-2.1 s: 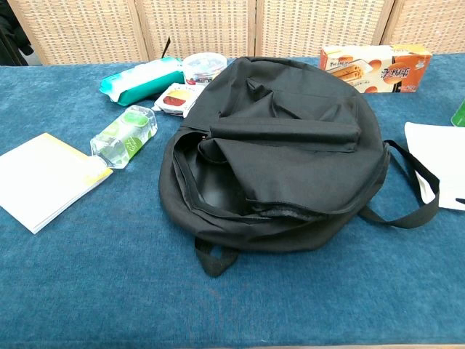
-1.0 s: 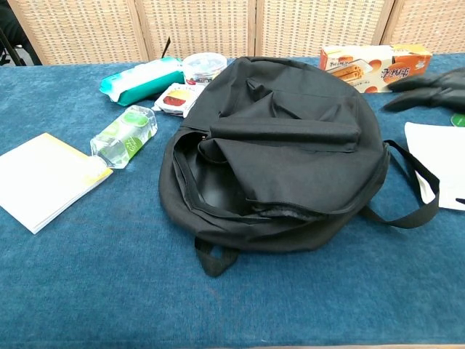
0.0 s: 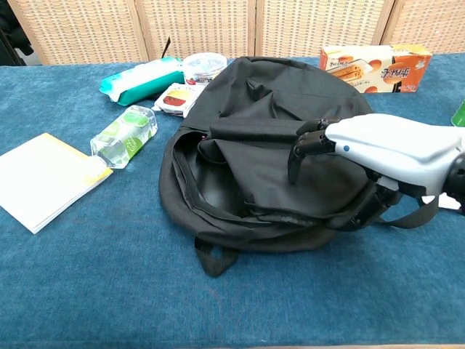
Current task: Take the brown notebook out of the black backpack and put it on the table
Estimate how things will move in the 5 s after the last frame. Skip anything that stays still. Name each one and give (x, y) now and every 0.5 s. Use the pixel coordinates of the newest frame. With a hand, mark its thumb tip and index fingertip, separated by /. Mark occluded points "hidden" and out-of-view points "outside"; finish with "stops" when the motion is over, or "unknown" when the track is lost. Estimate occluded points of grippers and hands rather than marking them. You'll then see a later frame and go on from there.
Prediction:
brown spiral notebook: hidden hidden (299, 148) (299, 148) (299, 148) (299, 148) (299, 147) (297, 147) (298, 146) (300, 143) (303, 136)
black backpack: (273, 156) (273, 156) (272, 155) (270, 149) (270, 142) (269, 140) (267, 136) (264, 132) stops
left robot hand: outside outside outside (27, 176)/(62, 70) (95, 177)/(145, 66) (175, 193)/(224, 87) (229, 203)/(274, 112) (246, 203)/(286, 123) (264, 199)/(298, 124) (277, 189)/(303, 124) (280, 166)/(304, 124)
right robot hand: (326, 225)/(292, 183) (306, 183)/(302, 164) (290, 122)/(296, 110) (289, 56)/(294, 45) (300, 15)/(301, 1) (298, 10)/(300, 0) (293, 3)/(295, 0) (286, 2)/(289, 0) (282, 3)/(285, 0) (285, 0)/(288, 0) (292, 0)/(295, 0)

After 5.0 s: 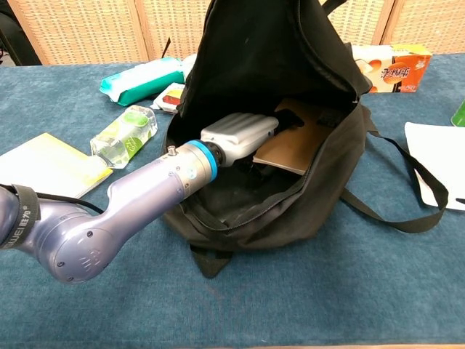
brown spiral notebook: (303, 136) (303, 134) (296, 129) (286, 132) (280, 135) (281, 115) (251, 65) (131, 24) (57, 54) (37, 121) (39, 165)
black backpack: (264, 131) (264, 131) (265, 132) (267, 134) (270, 137) (270, 152) (270, 156) stops
left robot hand: (280, 166)/(304, 124) (277, 156)/(292, 145) (269, 142)/(287, 128) (262, 144)/(274, 135) (262, 132)/(273, 125) (251, 62)/(264, 49) (214, 0)/(227, 0) outside outside (20, 68)/(30, 24) outside
right robot hand: (292, 0)/(295, 0) (301, 0)/(304, 0) (312, 0)/(315, 0) (325, 0)/(328, 0) (341, 0)/(344, 0) (341, 58)/(347, 48) (339, 84)/(344, 71) (345, 110)/(339, 72) (411, 120)/(380, 74) (464, 120)/(420, 79) outside

